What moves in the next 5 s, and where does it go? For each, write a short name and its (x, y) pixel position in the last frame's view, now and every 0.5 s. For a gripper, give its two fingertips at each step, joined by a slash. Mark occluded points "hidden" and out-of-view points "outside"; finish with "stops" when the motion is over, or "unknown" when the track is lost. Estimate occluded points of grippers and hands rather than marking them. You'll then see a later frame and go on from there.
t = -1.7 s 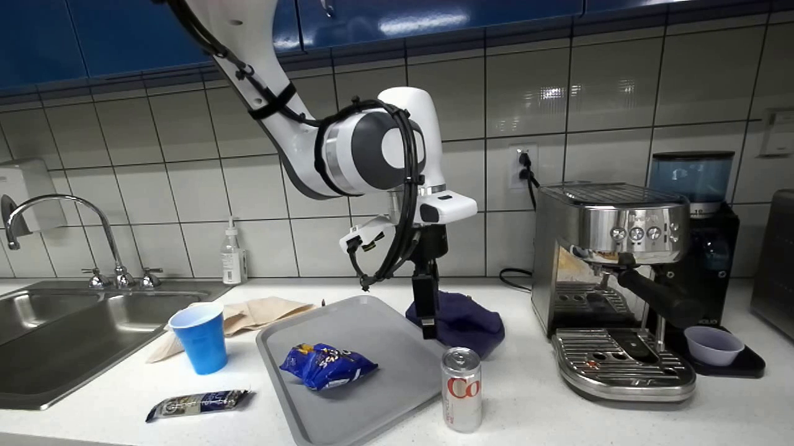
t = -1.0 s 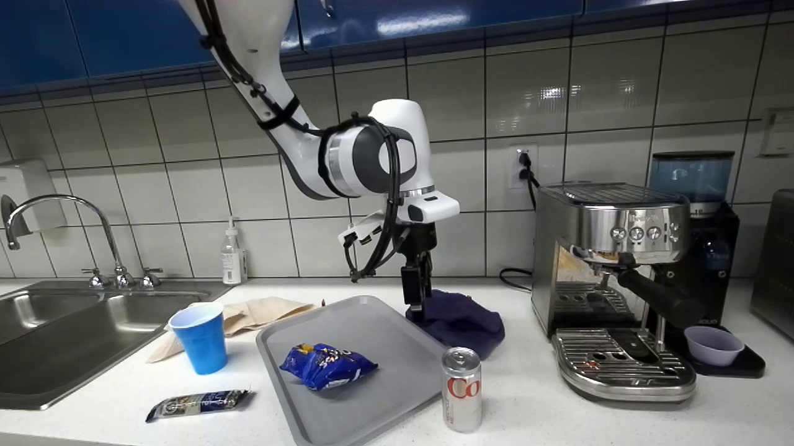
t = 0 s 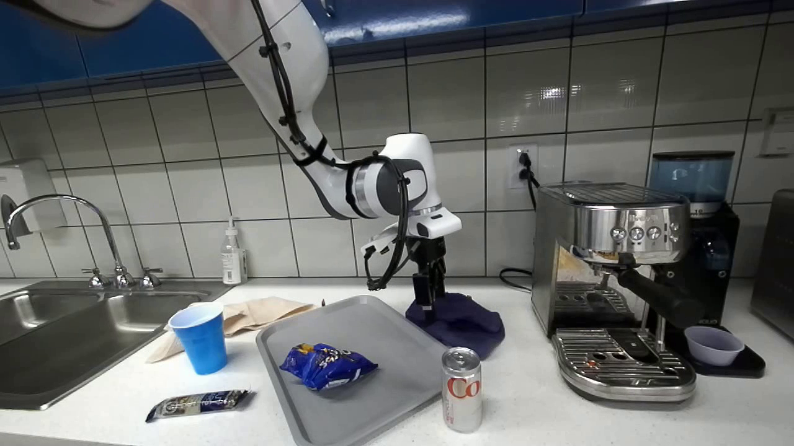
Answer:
dark purple cloth: (459, 323) (459, 323) (459, 323) (459, 323) (459, 325) (458, 323) (458, 322) (458, 316) (459, 313) (457, 301) (453, 293)
gripper: (434, 320)/(440, 299) (434, 319)/(440, 298) (435, 319)/(441, 298) (437, 316)/(442, 295) (440, 325)/(444, 303) (442, 332)/(445, 311) (444, 331)/(446, 316) (449, 324)/(449, 321) (451, 317)/(451, 315) (450, 301)/(450, 299) (442, 289)/(443, 286)

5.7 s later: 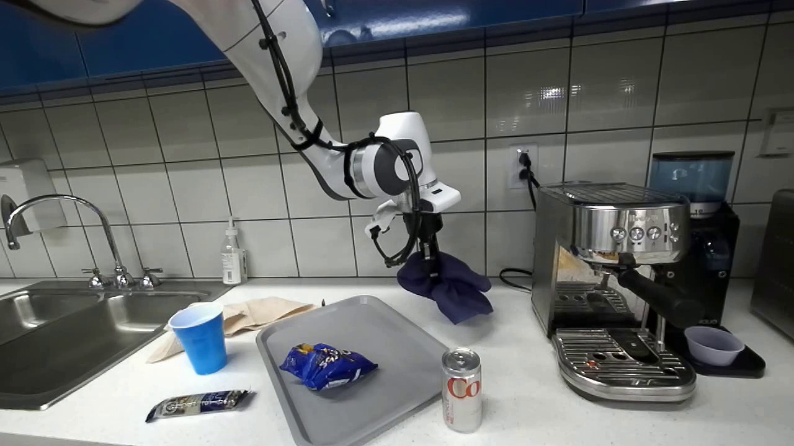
dark purple cloth: (447, 285) (441, 292) (427, 304) (413, 317) (399, 330) (396, 348) (395, 355) stops
gripper: (438, 285)/(438, 282) (434, 293)/(433, 290) (426, 302)/(425, 299) (409, 320)/(408, 318) (392, 330)/(391, 327) (386, 346)/(386, 343) (384, 356)/(383, 352) (391, 348)/(387, 333) (396, 325)/(391, 308) (386, 310)/(376, 294) (365, 303)/(350, 287)

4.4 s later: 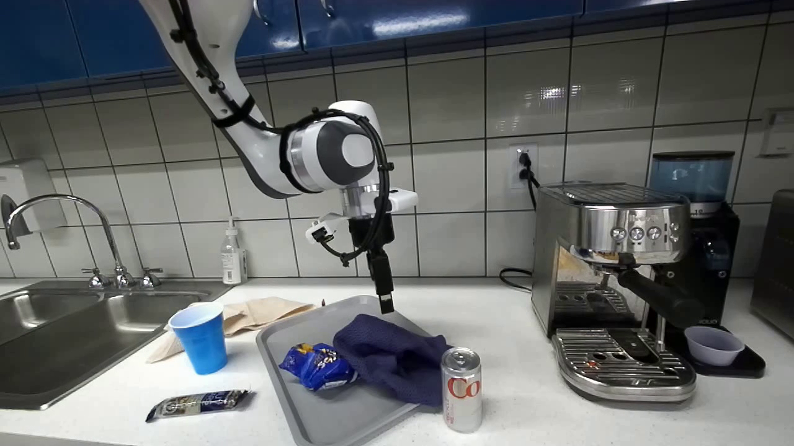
gripper: (390, 312)/(381, 295) (368, 304)/(354, 288) (365, 306)/(350, 290) (352, 301)/(333, 287) (320, 289)/(293, 279) (289, 290)/(252, 282) (258, 297)/(215, 290) (237, 302)/(188, 297) (216, 306)/(163, 303) (201, 311)/(146, 310) (203, 314)/(150, 313)

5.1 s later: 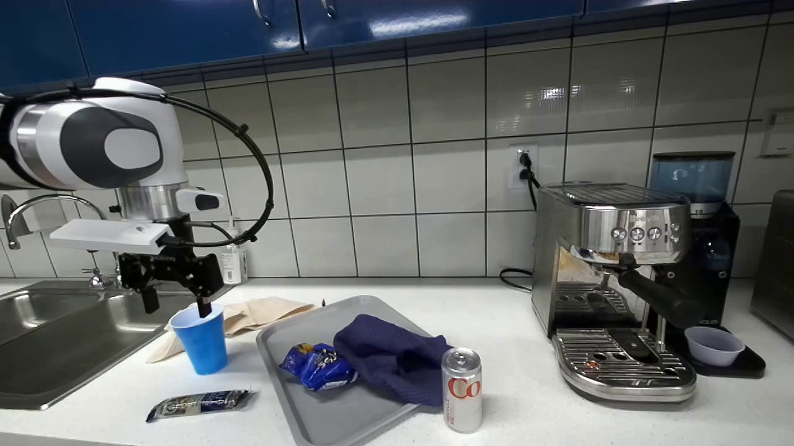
blue plastic cup: (201, 338) (201, 338) (201, 338) (201, 338) (202, 339) (202, 339) (202, 333) (216, 305) (247, 284) (284, 277) (314, 282)
gripper: (205, 314)/(154, 312) (219, 308)/(176, 304) (232, 311)/(192, 308) (235, 322)/(196, 321) (229, 329)/(208, 329) (221, 328)/(219, 328) (219, 322)/(217, 322) (229, 295)/(227, 294) (260, 277)/(259, 276) (295, 270)/(294, 269) (324, 277)/(323, 277)

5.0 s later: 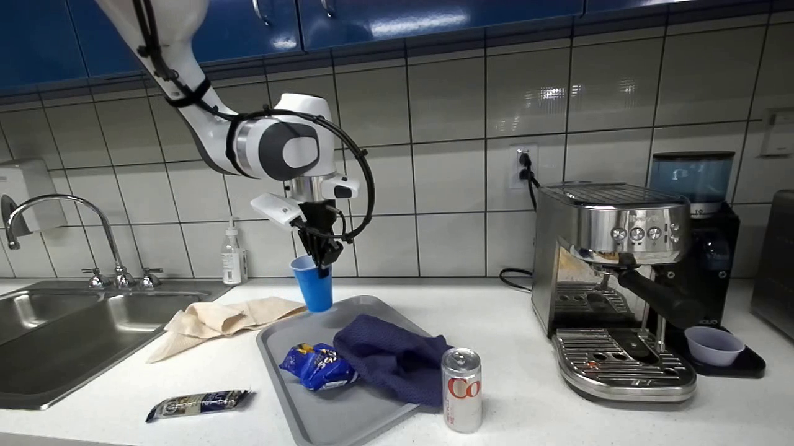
blue plastic cup: (314, 282) (330, 287) (344, 291) (347, 299) stops
gripper: (324, 277)/(323, 277) (344, 281)/(343, 281) (354, 286)/(352, 285) (357, 291)/(354, 289) (364, 293)/(348, 283) (370, 275)/(345, 262) (354, 271)/(327, 258) (328, 284)/(300, 271) (311, 294)/(283, 282) (311, 297)/(283, 284) (293, 316)/(267, 302)

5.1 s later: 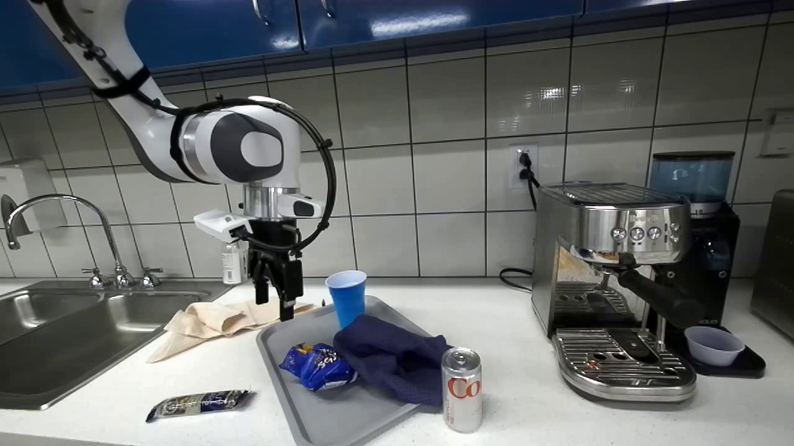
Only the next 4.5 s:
gripper: (289, 319)/(263, 305) (249, 339)/(226, 324) (206, 360)/(188, 342) (197, 368)/(186, 347) (202, 380)/(197, 356) (203, 396)/(201, 370) (205, 407)/(204, 380) (210, 413)/(209, 386) (210, 414)/(209, 395) (211, 406)/(211, 397)

